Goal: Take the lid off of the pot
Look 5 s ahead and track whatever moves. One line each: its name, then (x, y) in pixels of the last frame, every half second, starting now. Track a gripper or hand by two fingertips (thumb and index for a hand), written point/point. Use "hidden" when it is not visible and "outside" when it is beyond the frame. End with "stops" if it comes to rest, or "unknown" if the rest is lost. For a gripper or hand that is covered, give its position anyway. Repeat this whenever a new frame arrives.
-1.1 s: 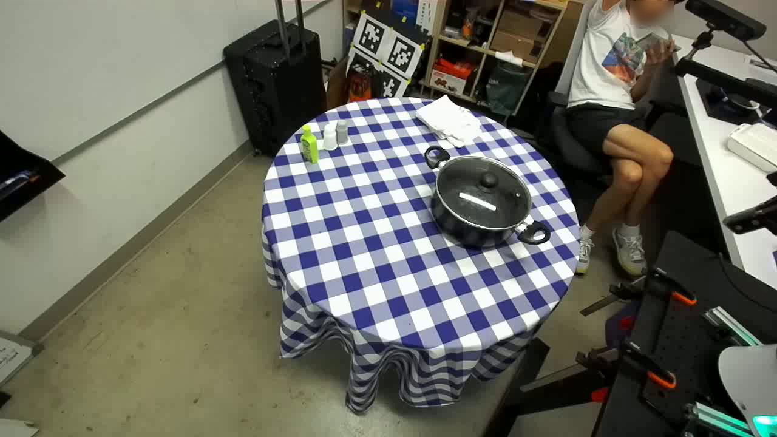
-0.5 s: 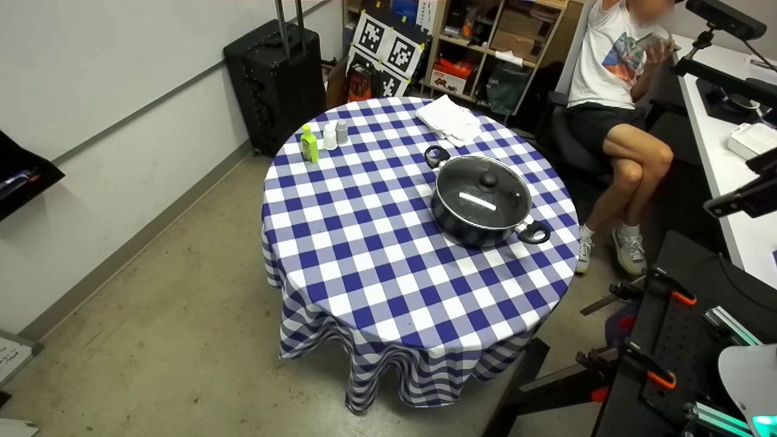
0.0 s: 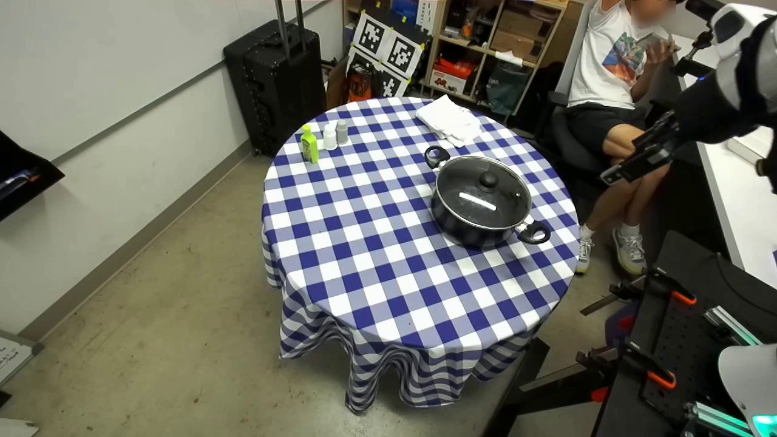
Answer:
glass pot lid with black knob: (483, 191) (483, 191) (483, 191) (483, 191) (483, 191) (484, 191) (491, 188) (513, 176) (509, 174) (491, 179) (463, 198)
human hand: (648, 44)/(664, 38) outside outside (649, 46)/(664, 39) (651, 34)/(663, 27) (657, 6)/(663, 1) outside outside outside outside outside
gripper: (632, 145)/(604, 176) (560, 159)/(540, 188) (507, 165)/(493, 191) (491, 169)/(477, 192) (491, 169)/(478, 189) (486, 173)/(478, 184) (491, 169)/(485, 182) (518, 148)/(511, 163) (512, 144)/(507, 162) (489, 146)/(485, 166) (458, 171)/(452, 190)

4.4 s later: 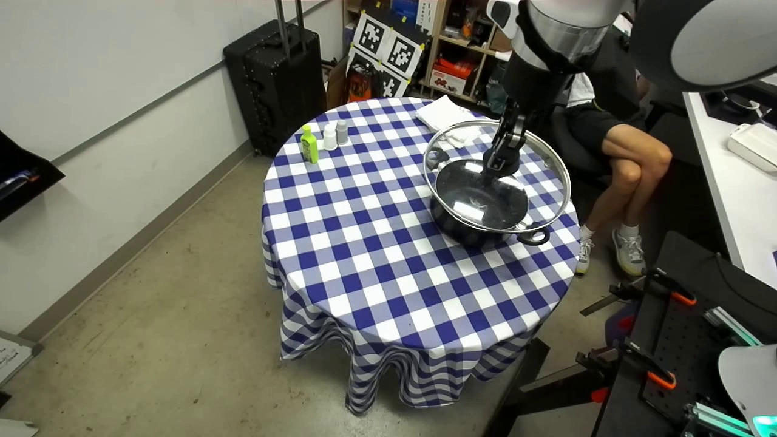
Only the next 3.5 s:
glass pot lid with black knob: (497, 175) (468, 194) (440, 213) (416, 225) (401, 234) (396, 242) (394, 248) (392, 248)
gripper: (496, 143)/(492, 164) (463, 165)/(457, 185) (439, 190)/(432, 208) (412, 201)/(405, 218) (401, 213)/(393, 229) (397, 221)/(390, 236) (394, 228)/(387, 242) (391, 204)/(377, 230)

